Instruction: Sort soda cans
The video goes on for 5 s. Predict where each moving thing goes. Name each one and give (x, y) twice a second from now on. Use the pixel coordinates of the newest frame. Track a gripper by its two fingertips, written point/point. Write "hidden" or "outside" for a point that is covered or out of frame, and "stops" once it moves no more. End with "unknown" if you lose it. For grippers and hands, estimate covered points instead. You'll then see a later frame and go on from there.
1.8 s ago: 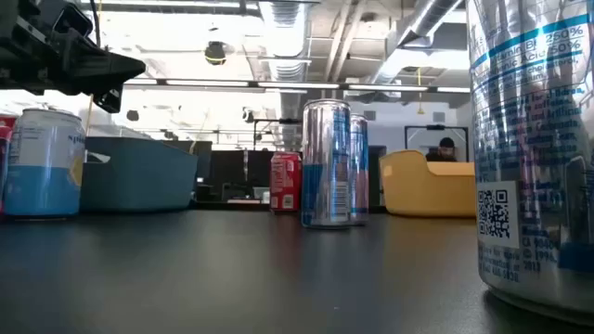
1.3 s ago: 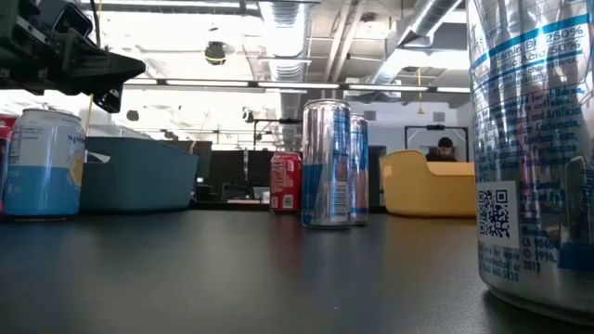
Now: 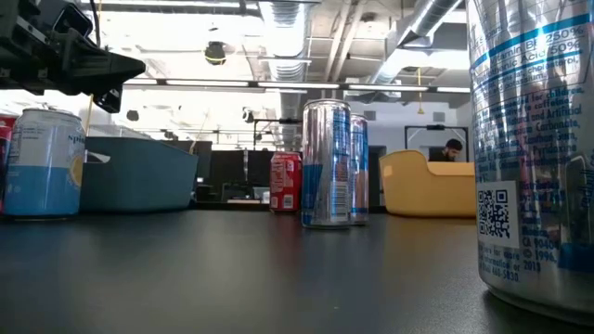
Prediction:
red Coca-Cola can: hidden hidden hidden hidden hidden hidden hidden hidden hidden (436, 126) (420, 164)
left gripper: (145, 65)/(144, 70) (149, 54)/(149, 59) (153, 49)/(153, 55) (154, 49)/(156, 58) (154, 46)/(155, 55) (153, 44)/(155, 52) (154, 47)/(156, 58) (155, 54)/(157, 66) (155, 58)/(158, 70) (155, 58)/(158, 70) (156, 64)/(158, 76)
right gripper: outside outside outside outside outside outside outside outside (454, 77)/(491, 78) (426, 105)/(457, 104) (408, 142)/(435, 140)

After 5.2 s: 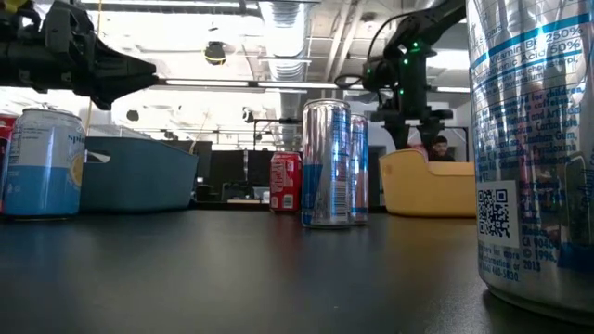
left gripper: (156, 68)/(159, 80) (156, 71)/(159, 83) (156, 73)/(159, 84) (164, 61)/(165, 75) (175, 46)/(174, 64) (212, 72)/(221, 65) (155, 116)/(155, 108) (66, 98)/(52, 87) (4, 126)/(22, 121) (0, 135)/(13, 128) (4, 135)/(15, 129)
right gripper: (402, 154)/(429, 153) (400, 160)/(427, 159) (401, 138)/(426, 138) (407, 107)/(429, 111) (415, 74)/(433, 83) (431, 73)/(446, 78) (440, 70)/(455, 73) (441, 62)/(457, 68) (442, 57)/(458, 61) stops

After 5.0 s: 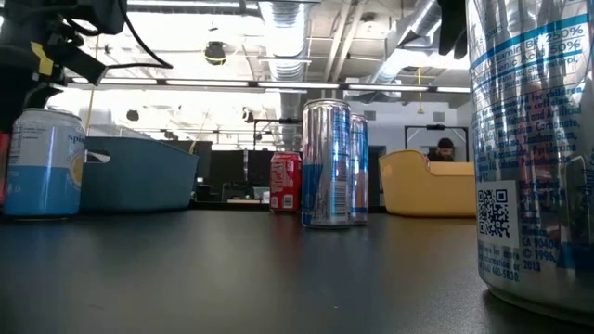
red Star Wars Coca-Cola can: (1, 164) (9, 165) (9, 165) (9, 165) (9, 165) (10, 165) (21, 157) (72, 120) (130, 100) (205, 140) (233, 157)
white and blue Spindrift can: (45, 164) (48, 164) (48, 164) (48, 164) (48, 164) (54, 164) (62, 164) (73, 164) (81, 163) stops
left gripper: (4, 135)/(15, 129) (29, 111)/(45, 113) (33, 119)/(51, 121) (0, 148)/(30, 139) (2, 152)/(31, 143) (6, 154)/(32, 147) (21, 146)/(42, 143) (72, 107)/(85, 107) (130, 84)/(138, 84) (203, 122)/(220, 112) (224, 132)/(246, 122)
right gripper: (442, 55)/(458, 59) (443, 56)/(459, 59) (444, 56)/(459, 59) (446, 50)/(461, 56) (446, 49)/(461, 55) (451, 43)/(466, 50) (456, 38)/(471, 45) (458, 39)/(472, 45) (459, 39)/(473, 45) (458, 37)/(471, 45) (447, 41)/(453, 48)

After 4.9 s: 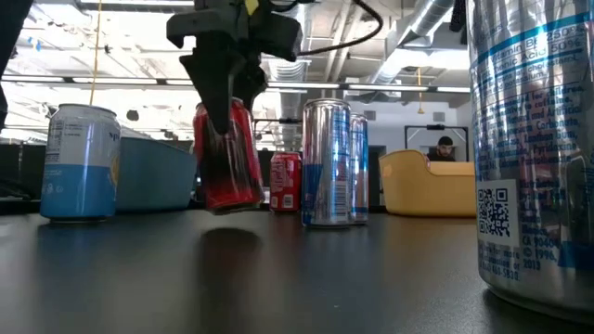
red Star Wars Coca-Cola can: (228, 156) (245, 162) (242, 164) (242, 164) (242, 164) (242, 163) (242, 163) (242, 164) (242, 165) (241, 165) (261, 100)
left gripper: (222, 134)/(244, 122) (228, 127)/(249, 121) (209, 126)/(234, 122) (186, 110)/(219, 112) (180, 138)/(206, 136) (182, 133)/(200, 133) (186, 128)/(201, 128) (189, 127)/(202, 124) (192, 125)/(204, 120) stops
right gripper: (453, 32)/(464, 45) (420, 65)/(412, 53) (371, 59)/(368, 45) (297, 76)/(286, 66) (240, 94)/(255, 99) (225, 96)/(251, 107) (225, 107)/(254, 116) (227, 121)/(258, 125) (229, 135)/(263, 135) (229, 128)/(261, 132) (255, 58)/(284, 69)

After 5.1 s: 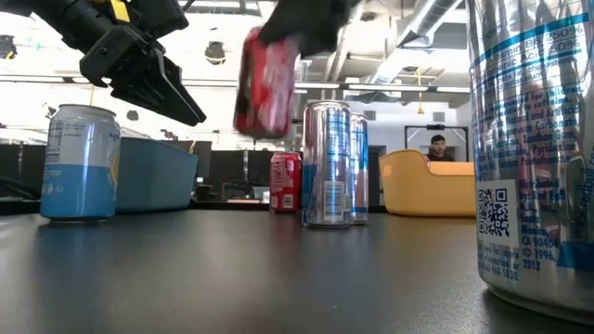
red Star Wars Coca-Cola can: (266, 83) (380, 37) (417, 97) (446, 147) (444, 158) (442, 170) (440, 179) stops
left gripper: (193, 124)/(204, 120) (192, 127)/(203, 122) (197, 123)/(206, 118) (204, 119)/(213, 116) (219, 118)/(231, 113) (234, 116)/(250, 111) (254, 117)/(275, 111) (281, 159)/(295, 153) (288, 166)/(299, 163) (290, 175)/(302, 171) (292, 183)/(306, 179)
right gripper: (261, 41)/(291, 54) (371, 4)/(397, 14) (404, 71)/(434, 74) (429, 124)/(461, 121) (423, 119)/(452, 121) (417, 113)/(443, 120) (413, 99)/(434, 114) (412, 82)/(432, 100) (412, 72)/(430, 91) (409, 71)/(429, 90) (407, 70)/(428, 89)

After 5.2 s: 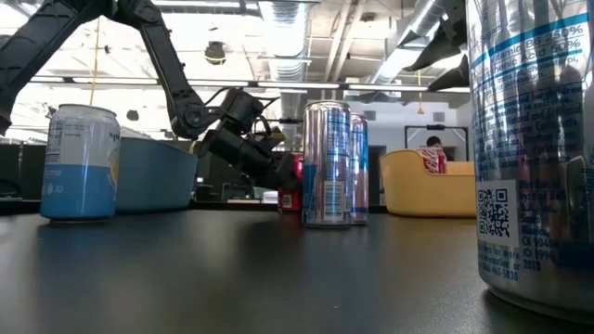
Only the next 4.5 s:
red Coca-Cola can: (293, 183) (300, 153) (307, 124) (313, 99) (316, 96) (316, 93) (372, 81) (421, 91) (453, 126) (463, 142)
left gripper: (293, 186)/(307, 182) (302, 157)/(309, 155) (310, 127)/(311, 129) (318, 102)/(314, 107) (323, 99)/(317, 105) (328, 97)/(320, 103) (307, 103)/(309, 100) (296, 105)/(302, 95) stops
right gripper: (406, 70)/(428, 89) (378, 59)/(396, 80) (350, 48)/(364, 72) (322, 43)/(334, 67) (296, 65)/(316, 76) (296, 60)/(317, 71) (352, 55)/(380, 64) (401, 71)/(435, 76) (431, 108)/(467, 110) (442, 122)/(478, 124)

